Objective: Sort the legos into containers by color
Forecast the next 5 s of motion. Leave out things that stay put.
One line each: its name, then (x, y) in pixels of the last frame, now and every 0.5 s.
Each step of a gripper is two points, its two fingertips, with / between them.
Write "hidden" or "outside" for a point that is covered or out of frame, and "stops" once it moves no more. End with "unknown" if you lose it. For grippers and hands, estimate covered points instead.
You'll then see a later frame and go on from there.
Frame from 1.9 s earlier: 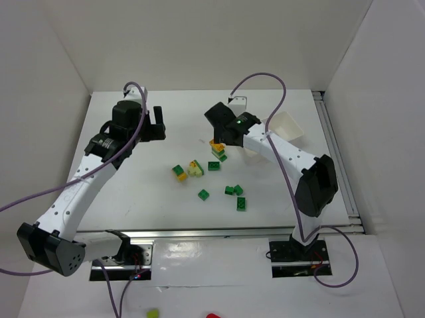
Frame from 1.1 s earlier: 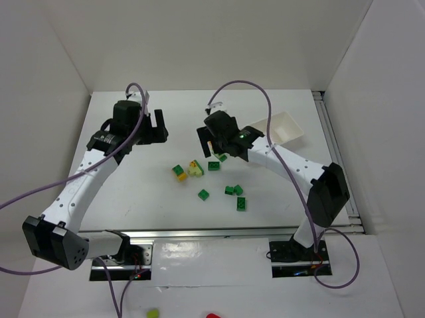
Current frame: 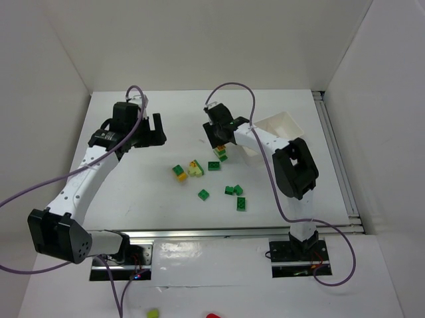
yellow lego piece: (218, 145) (218, 145) (218, 145) (218, 142) (223, 135) (222, 141) (218, 143) (216, 144) (241, 127) (252, 130) (249, 144)
green square lego brick: (220, 150) (220, 150) (220, 150) (218, 147) (218, 141) (218, 148) (214, 150) (213, 152) (211, 148) (207, 142) (203, 136)
light green lego brick: (220, 153) (220, 153) (220, 153) (217, 150) (215, 145) (214, 153) (212, 155) (209, 156) (207, 153) (203, 147) (200, 140)
flat green lego plate: (221, 156) (221, 156) (221, 157) (218, 154) (214, 150) (213, 157) (210, 159) (208, 160) (205, 157) (202, 151) (199, 144)
robot's left gripper: (143, 139)/(164, 138) (144, 140)/(165, 138) (145, 139)/(166, 137) (152, 134)/(172, 134) (186, 130)/(193, 135) (204, 137)/(207, 144) (212, 145)/(212, 151) (212, 148)/(212, 150) (208, 146)/(208, 148) (201, 138)/(204, 139) (198, 135)/(201, 135)
robot's right gripper: (214, 144)/(224, 140) (213, 145)/(221, 142) (215, 146)/(222, 143) (215, 143)/(222, 140) (221, 133)/(224, 131) (219, 142)/(220, 140) (215, 144)/(215, 143) (212, 145)/(213, 143) (239, 122)/(242, 122) (255, 126)/(262, 127) (240, 136)/(257, 138)

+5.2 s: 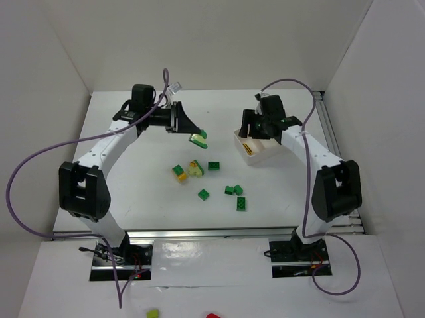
green square lego brick: (202, 134) (200, 129) (202, 134) (202, 135) (201, 133) (203, 129) (204, 129) (203, 129) (207, 127) (214, 123) hidden
robot's left gripper: (197, 131)/(199, 131) (197, 126)/(198, 126) (199, 132)/(199, 133) (199, 132)/(199, 132) (199, 131)/(199, 131) (196, 133)/(197, 135) (200, 135)/(200, 137) (203, 138)/(203, 138) (203, 139)/(203, 139) stops
robot's right gripper: (239, 135)/(253, 136) (214, 134)/(221, 131) (202, 131)/(204, 129) (199, 136)/(201, 134) (200, 137)/(201, 137) (205, 135)/(206, 134) (205, 134)/(206, 134) (204, 135)/(205, 135) (203, 133)/(204, 133) (214, 124)/(217, 124) (258, 123)/(264, 125)

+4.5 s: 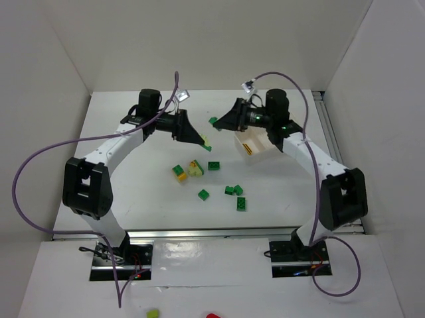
green square lego brick: (214, 123) hidden hidden (265, 138) stops
light green lego brick: (205, 140) (205, 140) (205, 138) (207, 135) (209, 134) (214, 134) (214, 132) (215, 129) (215, 128) stops
flat green lego plate: (204, 146) (204, 145) (205, 143) (207, 140) (209, 140) (214, 139) (215, 137) hidden hidden hidden (217, 135)
robot's left gripper: (203, 141)/(204, 142) (203, 142)/(204, 142) (204, 140)/(206, 140) (206, 137)/(207, 137) (211, 136)/(211, 136) (214, 135)/(214, 135) (214, 135)/(215, 135) (215, 132)/(215, 132) (215, 129)/(215, 129) (216, 129)/(216, 128) (212, 123)/(212, 122)
robot's right gripper: (214, 124)/(217, 124) (258, 123)/(264, 125) (263, 136)/(274, 139) (261, 128)/(264, 129) (226, 129)/(235, 129) (218, 131)/(223, 131) (216, 135)/(220, 134) (213, 139)/(214, 138) (212, 138)/(214, 137) (213, 140)/(217, 138) (216, 150)/(220, 148)

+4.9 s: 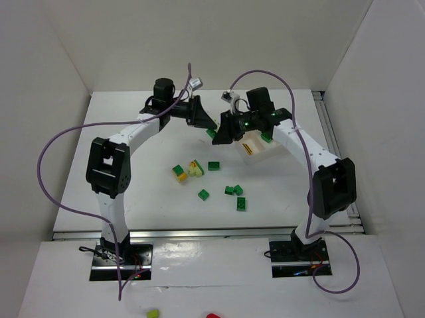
yellow lego piece: (247, 149) (247, 149) (247, 149) (247, 149) (246, 149) (230, 151) (224, 149) stops
green square lego brick: (267, 136) (267, 136) (267, 136) (267, 136) (266, 137) (256, 142) (251, 143) stops
light green lego brick: (215, 125) (216, 126) (216, 127) (217, 128) (212, 124) (200, 118) (204, 115) (240, 124) (269, 134) (263, 143) (260, 141)
flat green lego plate: (213, 134) (232, 135) (251, 135) (268, 136) (264, 145) (250, 150) (243, 152) stops
white divided tray: (268, 137) (268, 137) (268, 137) (268, 137) (268, 138) (255, 144) (250, 145) stops
robot's left gripper: (215, 127)/(216, 126) (204, 115)/(204, 114) (212, 121)/(215, 120) (215, 130)/(218, 128) (209, 124)/(212, 123) (195, 117)/(198, 116) (195, 113)/(198, 112) (241, 124)/(244, 124) (266, 132)/(269, 132) (268, 131)/(276, 129) (217, 115)/(229, 114)
robot's right gripper: (214, 143)/(218, 141) (229, 156)/(234, 154) (264, 131)/(272, 133) (265, 130)/(280, 134) (244, 136)/(260, 138) (210, 148)/(222, 148) (230, 132)/(241, 133) (283, 128)/(298, 139) (300, 127)/(315, 139) (300, 129)/(315, 142) (272, 136)/(290, 142)

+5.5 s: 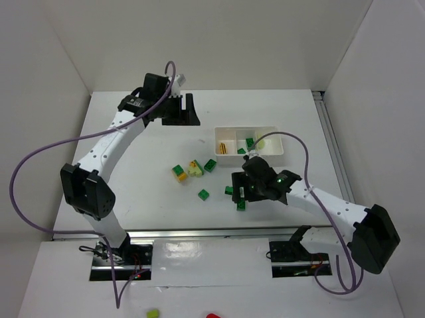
green rectangular lego brick: (241, 204) (241, 204) hidden (250, 148) (252, 149) (252, 150) (252, 150) hidden (252, 150) stops
small green lego brick: (238, 190) hidden (238, 190) (238, 190) (238, 190) (238, 190) (239, 185) (240, 162) (244, 148) hidden (241, 148)
robot's right gripper: (234, 199)/(252, 196) (234, 208)/(248, 206) (243, 169)/(251, 169) (248, 141)/(257, 142) (239, 160)/(252, 158) (235, 199)/(251, 194) (236, 184)/(240, 183) (239, 148)/(244, 147) (240, 138)/(255, 137) (221, 184)/(238, 177) (223, 195)/(236, 190)

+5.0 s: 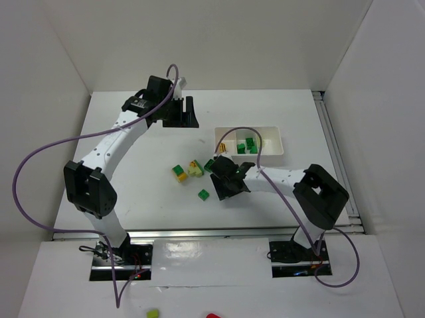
green square lego brick: (203, 195) (203, 195) (203, 195) (203, 195) (203, 195) (203, 195) hidden hidden hidden hidden (242, 138)
robot's left gripper: (182, 125)/(197, 125) (182, 123)/(197, 123) (182, 123)/(197, 123) (181, 123)/(197, 123) (172, 120)/(189, 120) (161, 114)/(178, 113) stops
robot's right gripper: (223, 195)/(237, 189) (223, 191)/(232, 188) (228, 161)/(236, 160) (239, 135)/(255, 135) (220, 160)/(236, 155) (202, 199)/(215, 188) (201, 195)/(206, 191) (238, 134)/(246, 134) (235, 136)/(251, 137) (209, 174)/(222, 169) (218, 163)/(230, 161)

